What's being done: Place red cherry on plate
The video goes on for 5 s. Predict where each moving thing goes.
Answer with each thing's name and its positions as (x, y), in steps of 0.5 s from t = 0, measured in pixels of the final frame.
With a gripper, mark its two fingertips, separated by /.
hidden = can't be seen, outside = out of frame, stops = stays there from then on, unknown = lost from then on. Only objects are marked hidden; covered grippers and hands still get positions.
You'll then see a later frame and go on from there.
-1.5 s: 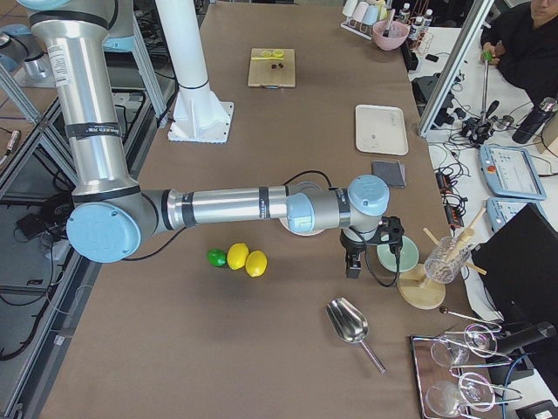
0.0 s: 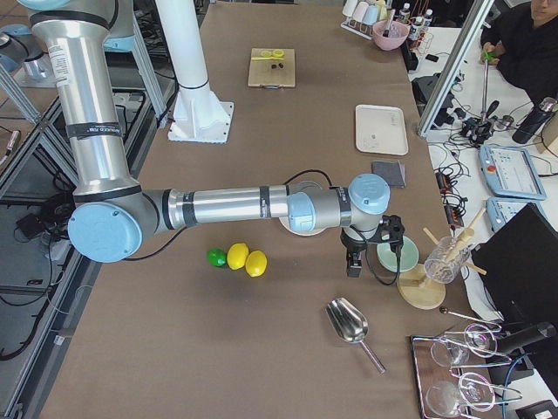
robot's right gripper: (349, 242)/(350, 271) (349, 242)/(350, 271) (350, 242)/(350, 271) (349, 242)/(350, 272) (349, 243)/(350, 272) (349, 242)/(350, 271) (349, 241)/(350, 271) (349, 241)/(350, 271) (350, 238)/(351, 267) (355, 221)/(357, 248) (352, 208)/(354, 233)

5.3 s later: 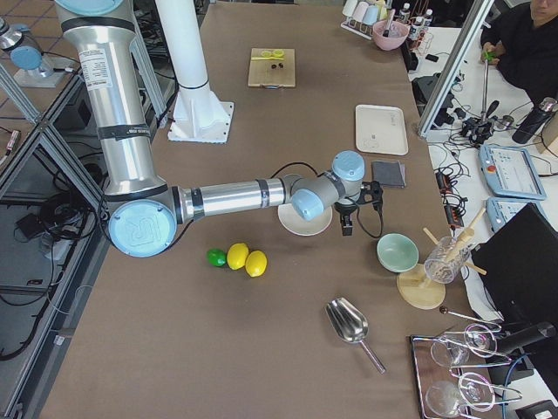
round white plate: (305, 214) (305, 214) (305, 214) (309, 213) (313, 198) (319, 166) (325, 134) (321, 124) (313, 123) (306, 122) (306, 122)
robot's right gripper: (342, 208)/(345, 232) (321, 215)/(327, 237) (315, 222)/(321, 242) (317, 234)/(318, 237) (320, 225)/(321, 227) (332, 194)/(333, 195) (335, 149)/(335, 151) (319, 131)/(319, 132) (308, 133)/(308, 134) (309, 134)/(309, 140) (322, 126)/(321, 144)

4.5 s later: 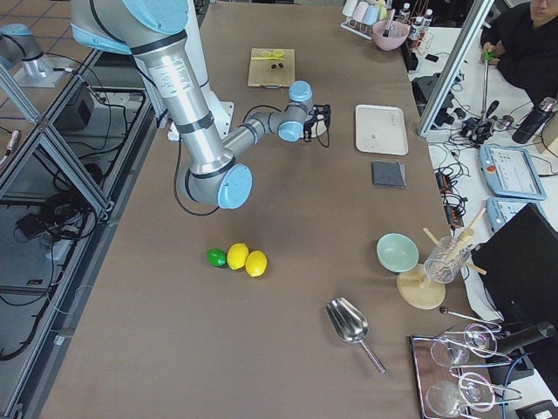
dark red cherry pair: (277, 65) (277, 65) (277, 65) (277, 65) (277, 65) (277, 65) (277, 65) (287, 64) (296, 62) (304, 68) (308, 93)
robot's left gripper: outside outside/(337, 1) (326, 18)/(326, 25) (305, 34)/(306, 43) (288, 50)/(289, 60) (281, 54)/(281, 63) (280, 57)/(280, 63) (280, 59)/(280, 59) (291, 48)/(291, 48) (310, 61)/(310, 61) (311, 87)/(311, 88)
robot's right gripper: (309, 134)/(309, 140) (322, 126)/(321, 144) (335, 137)/(336, 156) (339, 147)/(341, 166) stops

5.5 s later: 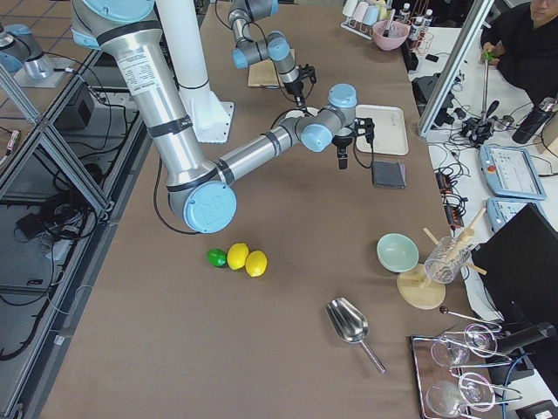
robot's left gripper: (306, 110)/(306, 110) (303, 114)/(304, 117) (319, 82)/(318, 94) (342, 33)/(337, 44) (349, 1)/(345, 12) outside outside outside stops
robot's right gripper: (340, 148)/(342, 168) (341, 150)/(342, 169) (345, 156)/(346, 176) (347, 188)/(350, 209) (345, 237)/(349, 264) (337, 259)/(339, 289) (339, 262)/(340, 293) (339, 262)/(339, 293) (343, 257)/(344, 287) stops

